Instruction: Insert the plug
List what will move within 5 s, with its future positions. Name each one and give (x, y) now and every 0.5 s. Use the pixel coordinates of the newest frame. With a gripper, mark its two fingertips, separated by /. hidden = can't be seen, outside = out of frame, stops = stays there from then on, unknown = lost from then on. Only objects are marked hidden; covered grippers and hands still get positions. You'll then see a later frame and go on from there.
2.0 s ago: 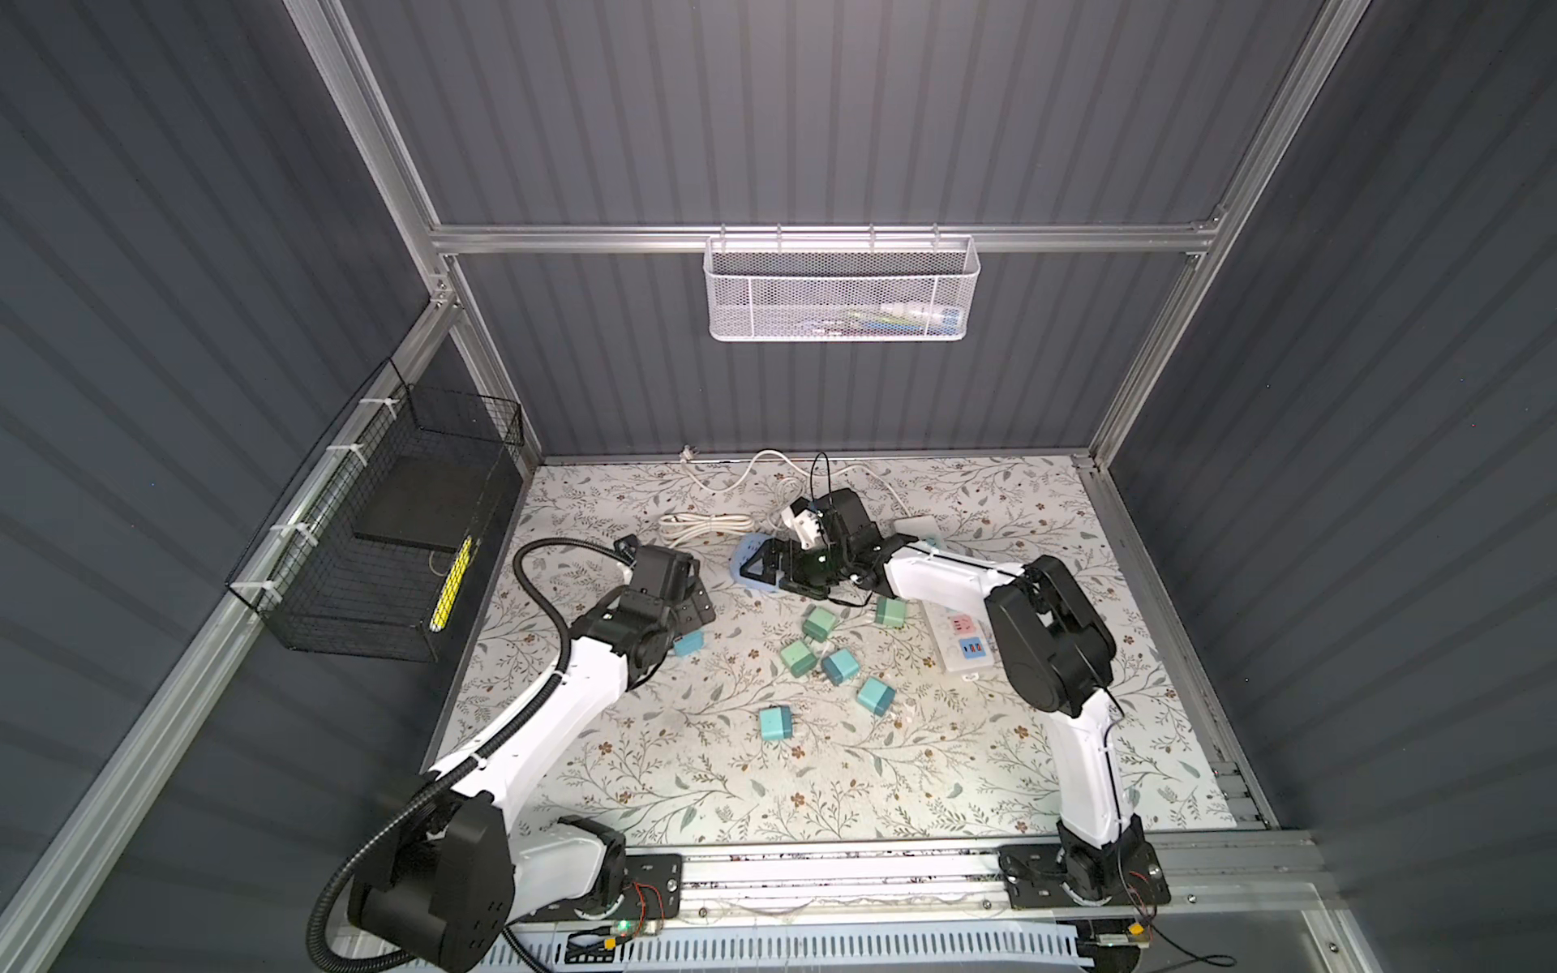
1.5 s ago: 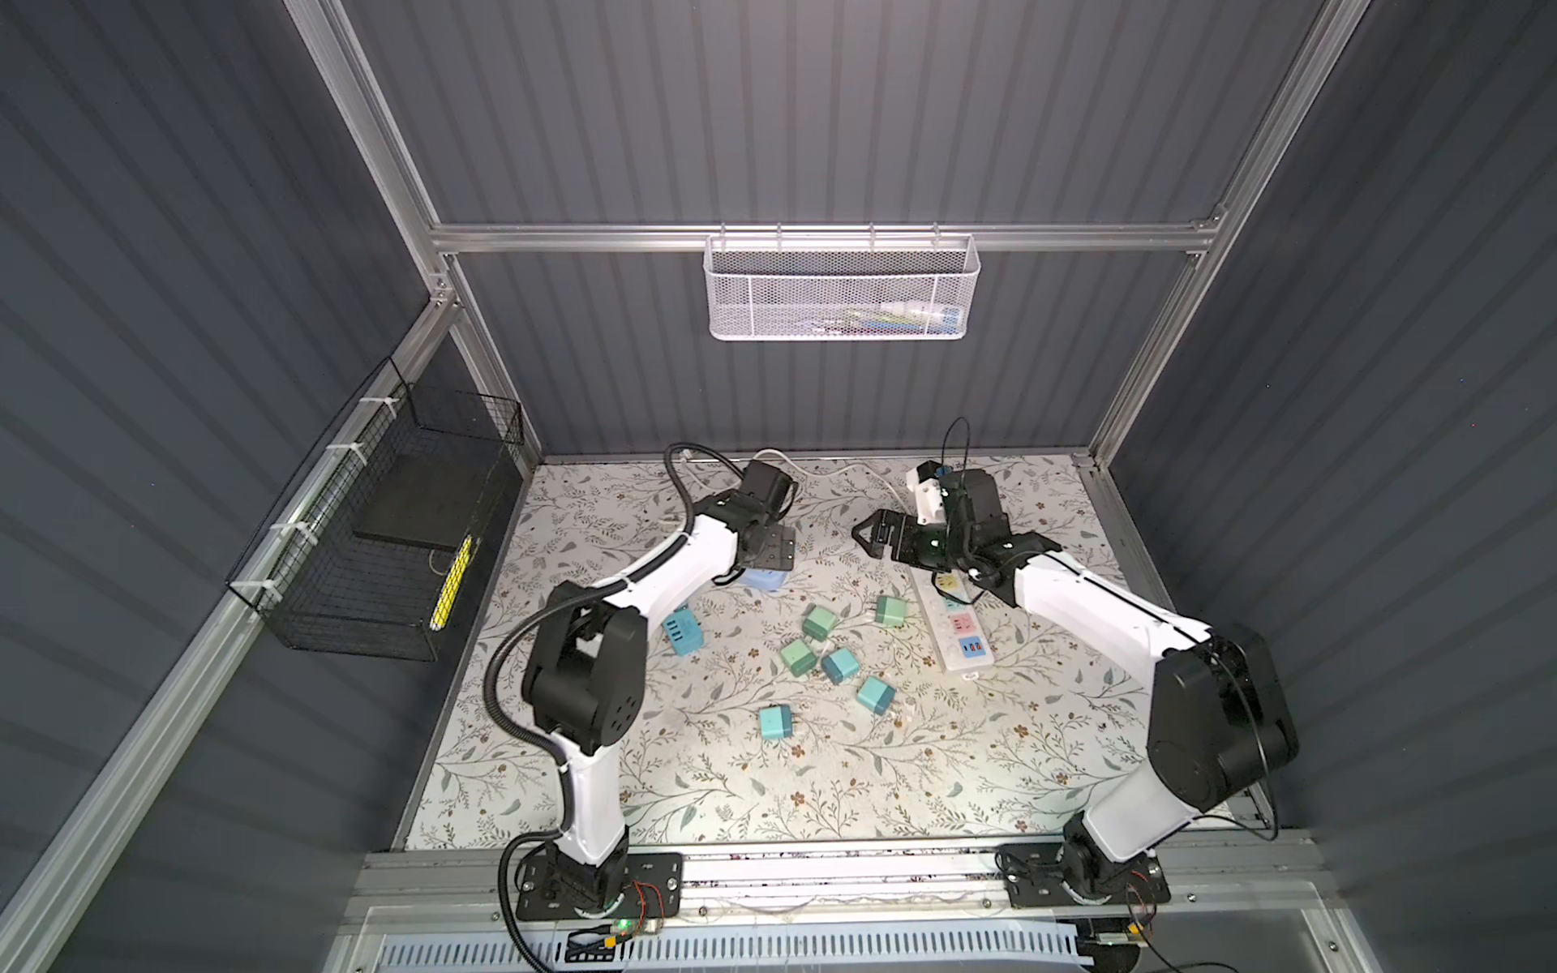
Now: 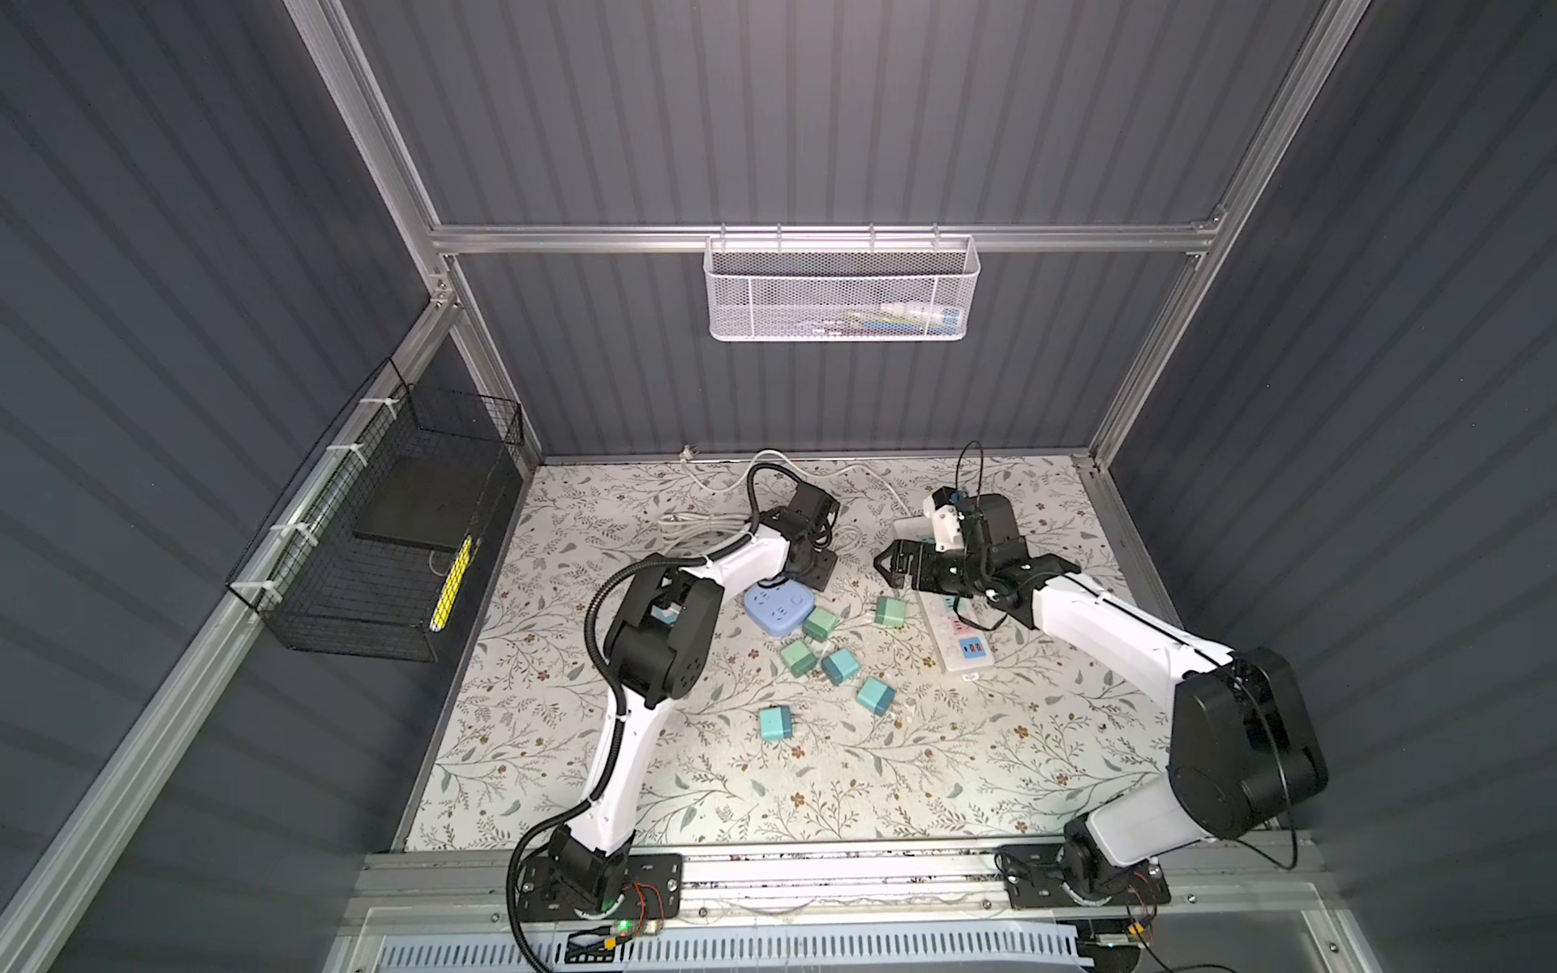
robot's left gripper: (797, 562)/(824, 573) (797, 540)/(840, 561) (707, 632)/(763, 625) (651, 644)/(713, 617) (642, 647)/(704, 621) (707, 647)/(749, 647) (762, 666)/(804, 685) (772, 662)/(801, 679) (775, 659)/(797, 672) (785, 634)/(808, 647) (797, 617)/(821, 632)
robot's right gripper: (875, 563)/(922, 569) (885, 557)/(934, 564) (844, 602)/(882, 598) (780, 664)/(817, 655) (758, 672)/(792, 668) (845, 589)/(888, 588) (869, 589)/(895, 592) (874, 599)/(899, 602) (878, 600)/(904, 601) (881, 593)/(906, 594) (834, 609)/(854, 610)

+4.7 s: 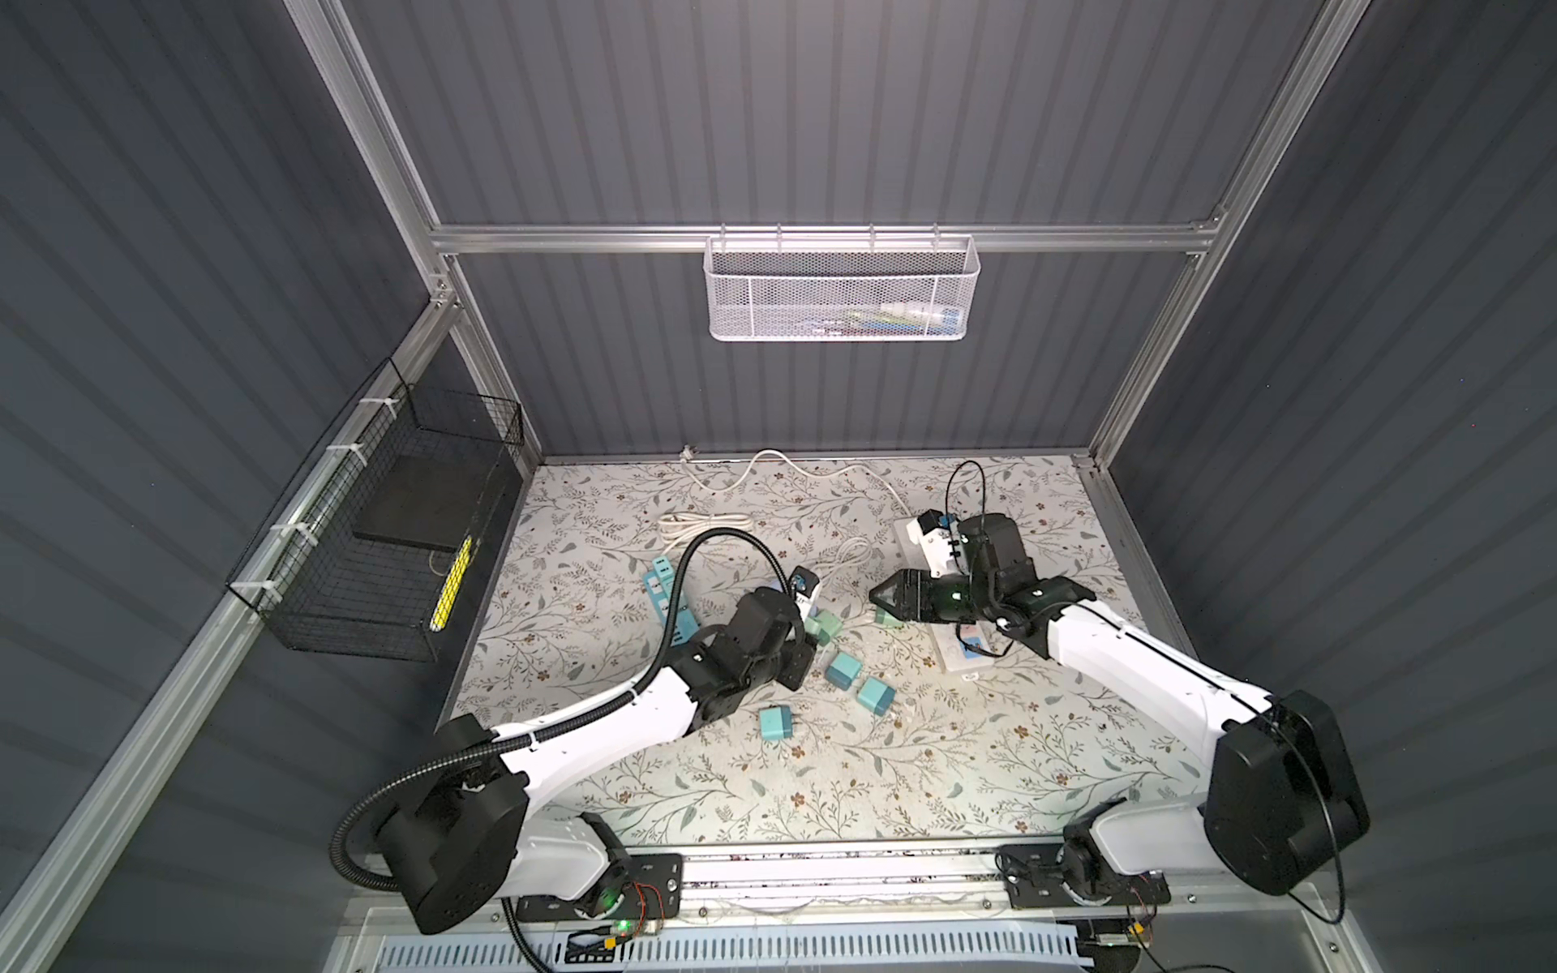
robot's left gripper: (792, 625)/(815, 639) (798, 617)/(821, 632) (798, 618)/(821, 633) (790, 610)/(824, 632) (731, 603)/(794, 623) (623, 667)/(687, 646) (611, 699)/(672, 669) (611, 700)/(671, 670) (616, 695)/(678, 667) stops
robot's right gripper: (870, 596)/(892, 598) (818, 614)/(838, 615) (803, 616)/(817, 617) (804, 617)/(813, 618) (794, 607)/(804, 604) (801, 588)/(812, 583) (794, 602)/(807, 595) (784, 594)/(796, 586) (781, 605)/(792, 596) stops

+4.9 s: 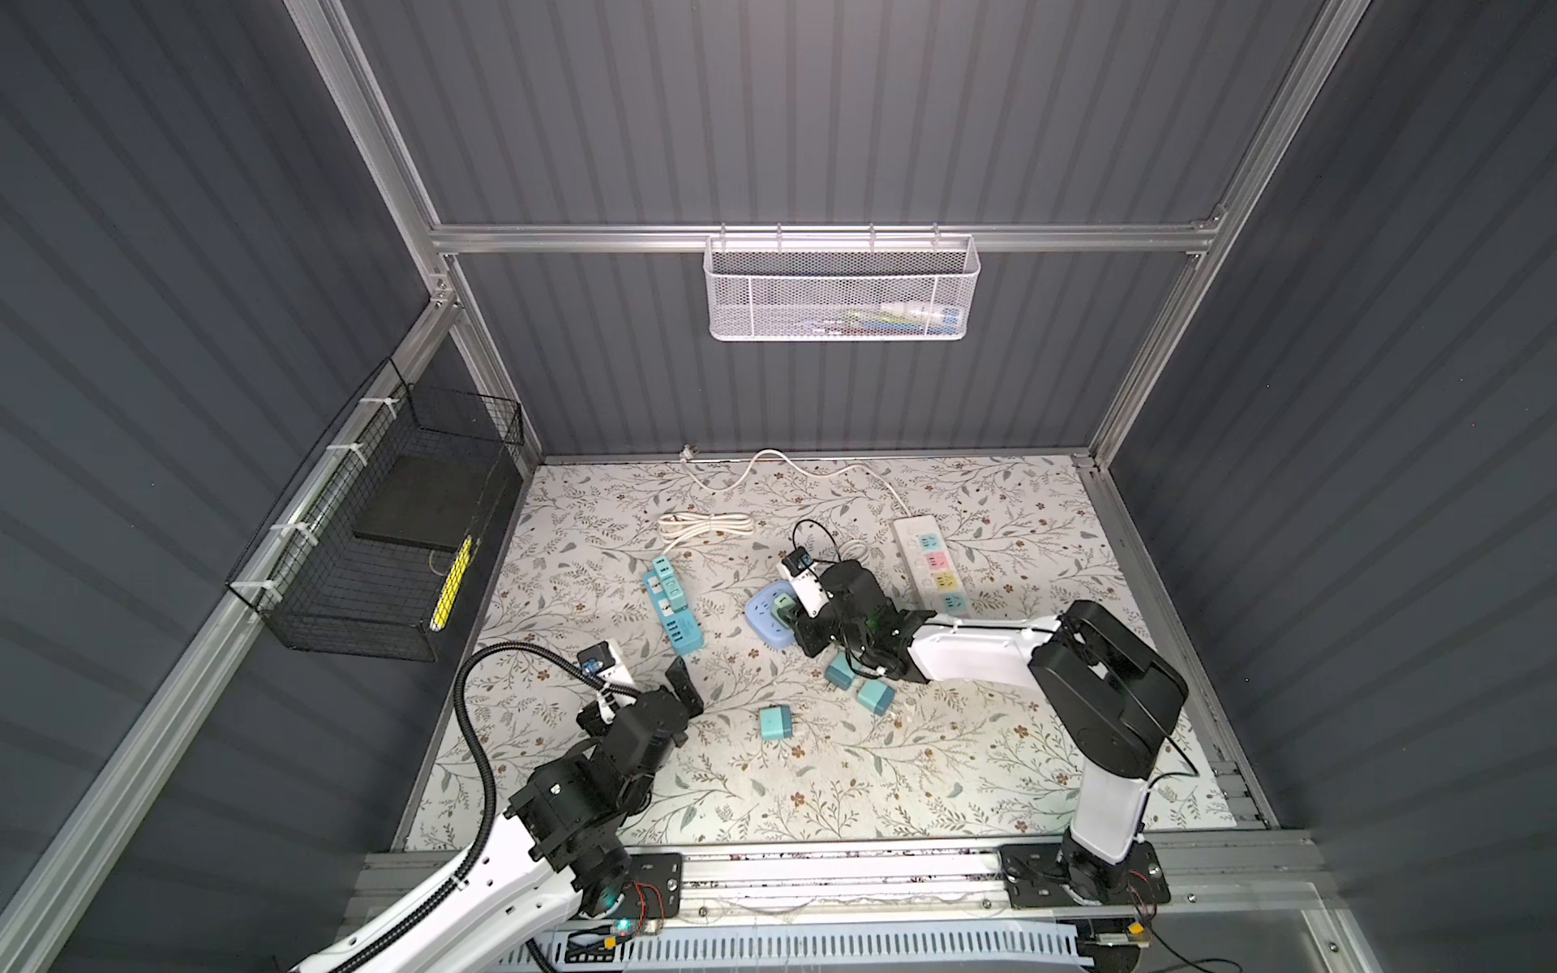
blue square socket block: (776, 615) (766, 614) (759, 611) (746, 603) (728, 590) stops
green cube plug: (786, 608) (772, 608) (764, 608) hidden hidden (723, 581) stops
robot's left gripper: (620, 689)/(682, 662) (619, 688)/(682, 662) (623, 682)/(687, 661) (620, 681)/(684, 660) (601, 677)/(667, 652) (595, 676)/(661, 650) (599, 672)/(665, 646) (661, 638)/(727, 626) (701, 615)/(767, 613) (697, 609)/(763, 608) (687, 612)/(754, 609)
robot's right gripper: (779, 614)/(790, 605) (770, 619)/(781, 608) (761, 617)/(772, 607) (756, 614)/(768, 605) (724, 593)/(735, 583) (724, 604)/(738, 592) (739, 618)/(765, 596) (913, 559)/(969, 560) (918, 575)/(970, 577) (902, 594)/(951, 590) (863, 611)/(906, 602)

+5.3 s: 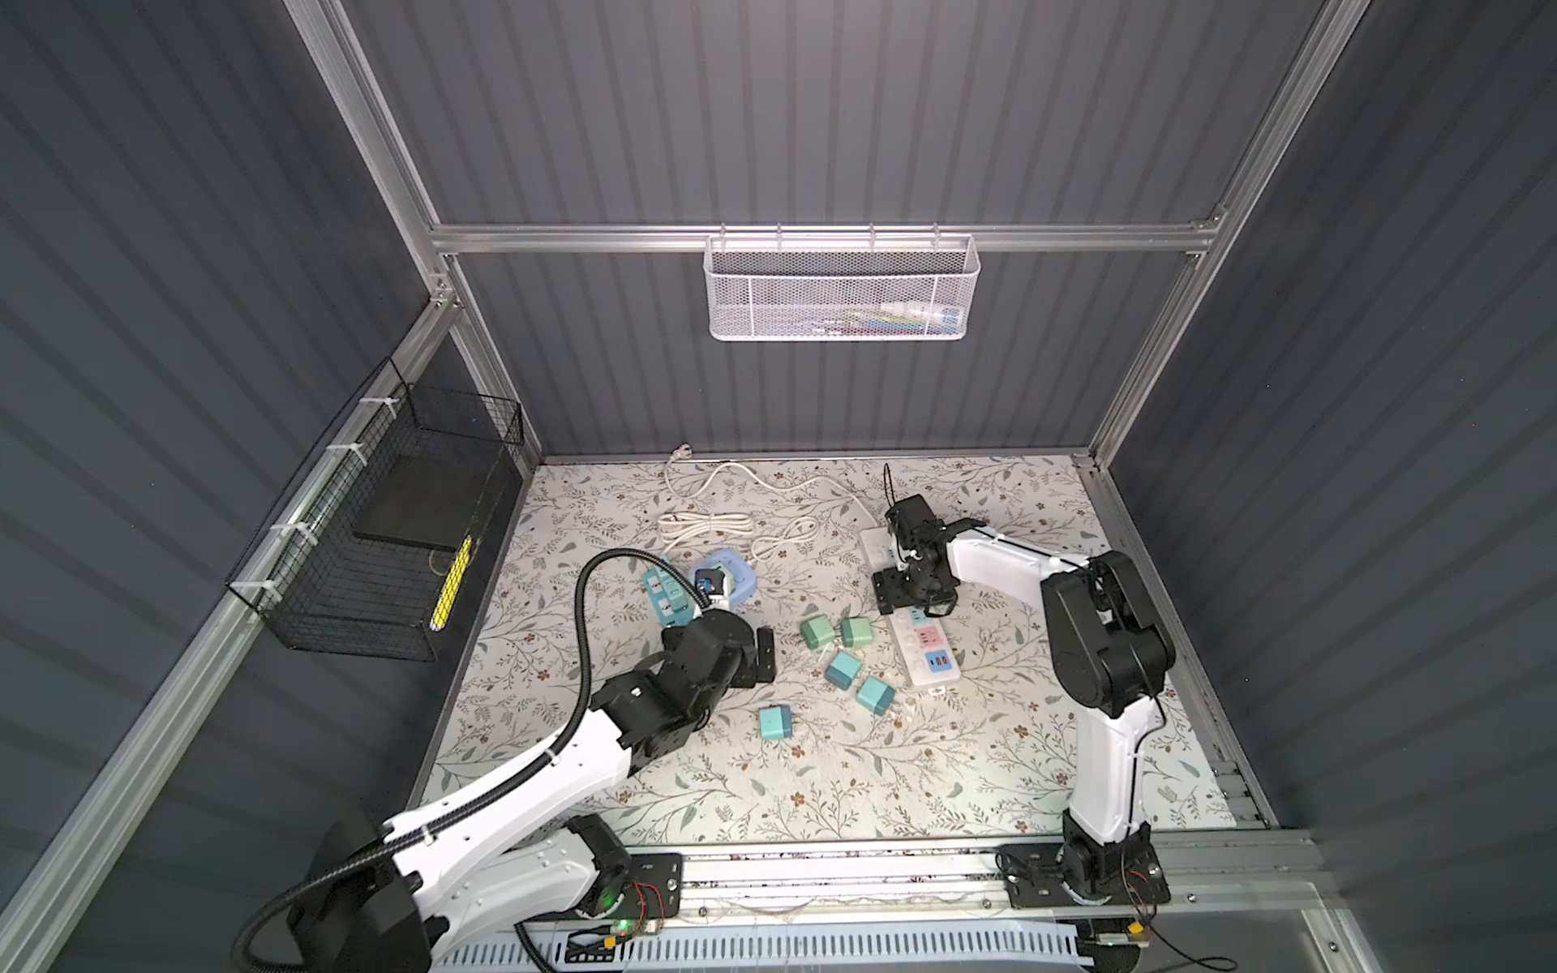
green cube plug: (817, 632) hidden hidden hidden hidden hidden (873, 594) hidden (883, 579) (895, 574) hidden
robot's left gripper: (702, 629)/(767, 631) (762, 599)/(819, 621) (789, 610)/(821, 643) (807, 616)/(828, 643) (809, 630)/(824, 648) (816, 590)/(835, 608) (858, 584)/(877, 604) (861, 580)/(880, 600) (851, 572)/(886, 605) (794, 561)/(851, 594) (778, 564)/(836, 595)
robot's right gripper: (879, 606)/(923, 599) (891, 589)/(944, 581) (934, 578)/(969, 583) (931, 573)/(967, 578) (929, 577)/(965, 583) (929, 579)/(953, 583) (885, 583)/(906, 584) (865, 583)/(880, 586) (866, 580)/(875, 582) (903, 563)/(917, 562) (905, 546)/(920, 544)

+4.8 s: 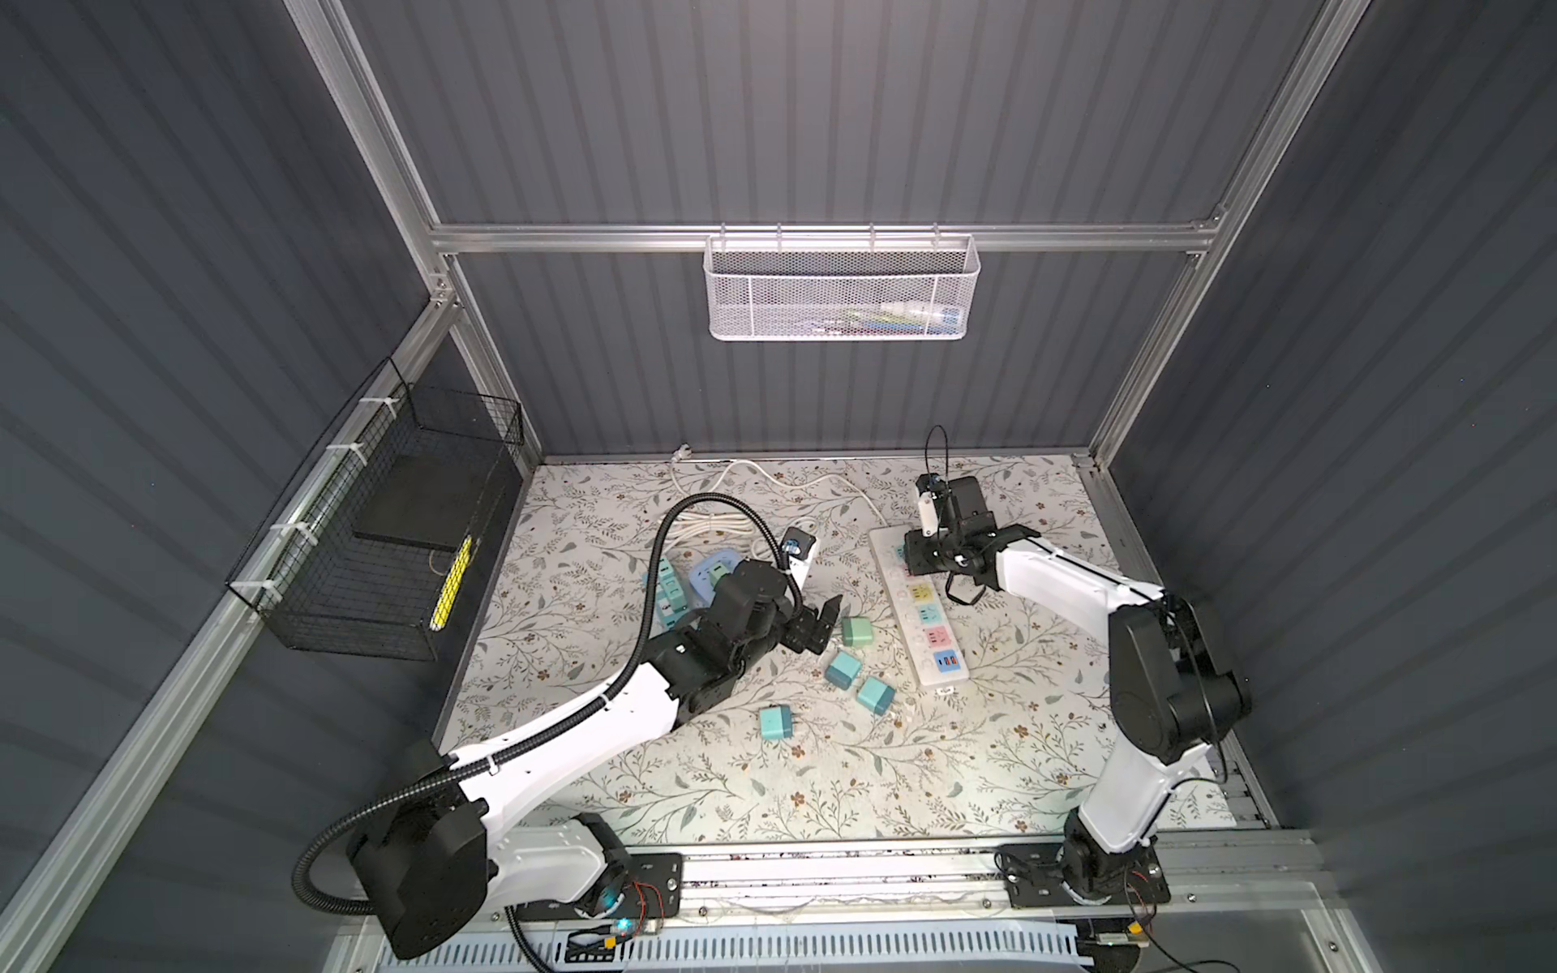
white power strip: (920, 603) (920, 603) (920, 603) (920, 603) (922, 614) (927, 640) stops
robot's left gripper: (781, 567)/(838, 598) (776, 564)/(834, 594) (772, 559)/(830, 588) (769, 562)/(828, 590) (768, 567)/(827, 595) (768, 569)/(826, 597) (759, 563)/(820, 590) (752, 560)/(815, 586) (742, 567)/(805, 591) (740, 574)/(803, 597) (726, 632)/(782, 643)
robot's right gripper: (905, 551)/(919, 549) (900, 540)/(914, 538) (898, 536)/(912, 534) (895, 536)/(908, 534) (894, 548)/(908, 546) (899, 573)/(913, 571) (894, 579)/(908, 577) (876, 579)/(911, 574) (898, 557)/(935, 557) (901, 569)/(935, 570) (906, 556)/(942, 556)

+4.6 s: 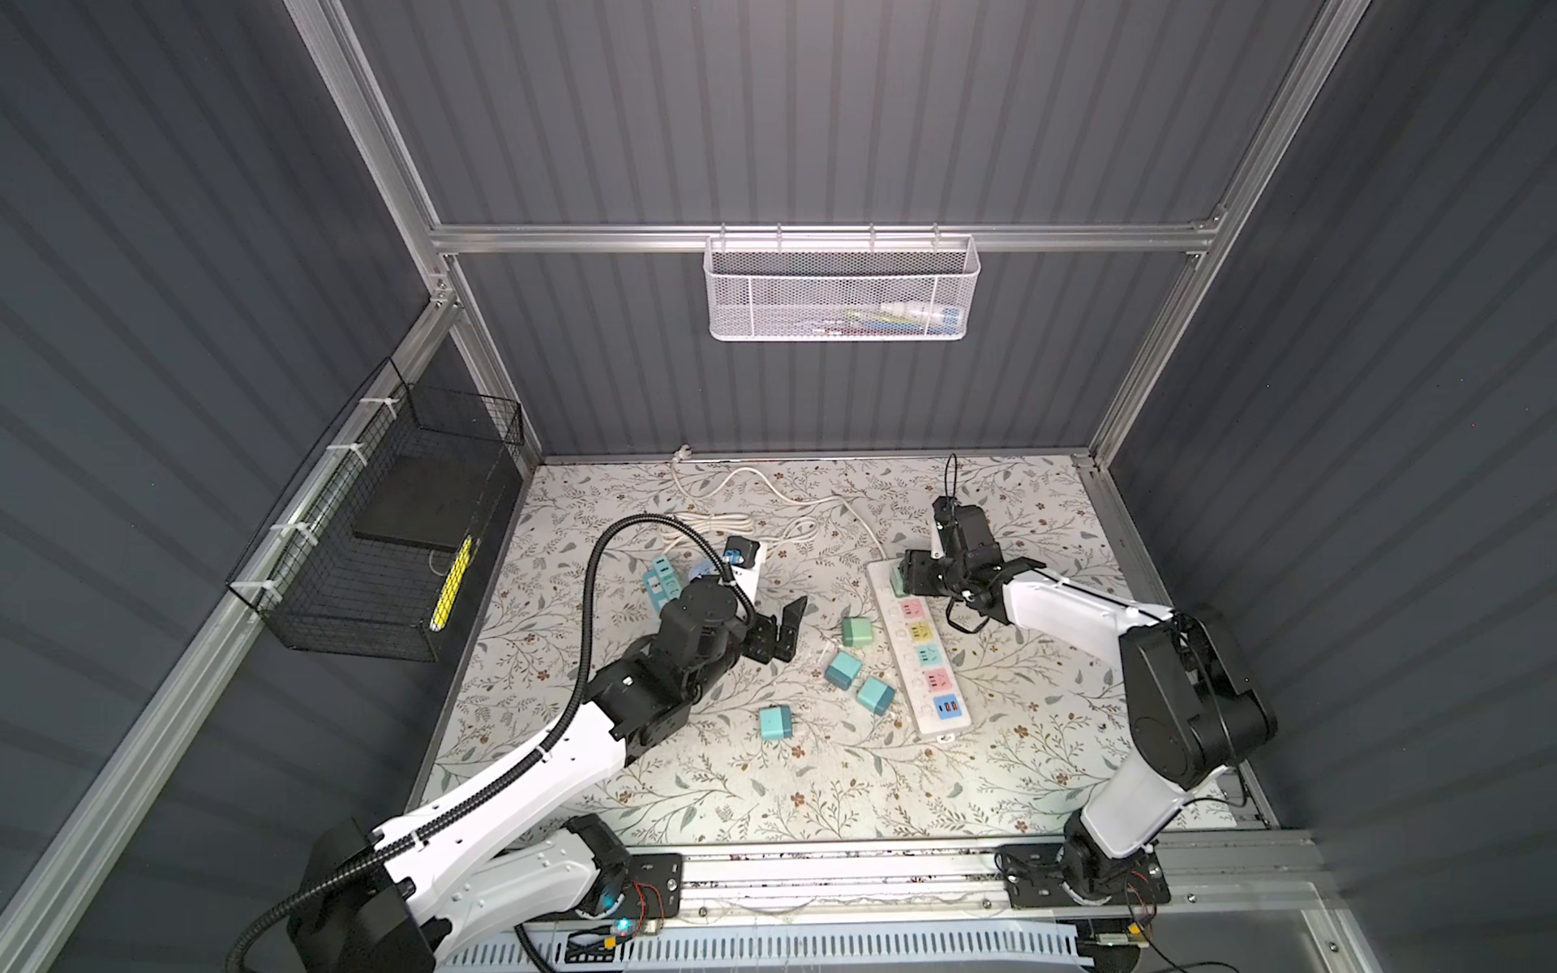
teal cube plug: (842, 669) (842, 669) (842, 669) hidden hidden hidden hidden hidden hidden hidden (866, 618)
robot's left gripper: (740, 577)/(803, 600) (723, 655)/(778, 666) (729, 713)/(783, 733) (808, 658)/(851, 680) (823, 668)/(851, 686) (829, 666)/(854, 681) (825, 667)/(853, 686) (828, 667)/(849, 682) (836, 628)/(859, 643) (844, 618)/(867, 634) (846, 616)/(868, 633)
robot's right gripper: (901, 569)/(935, 570) (899, 556)/(935, 554) (898, 581)/(936, 577) (921, 577)/(962, 577) (932, 579)/(972, 580) (931, 581)/(971, 582) (932, 583)/(972, 584) (930, 584)/(970, 585) (913, 592)/(937, 596) (870, 603)/(885, 606) (854, 613)/(862, 614)

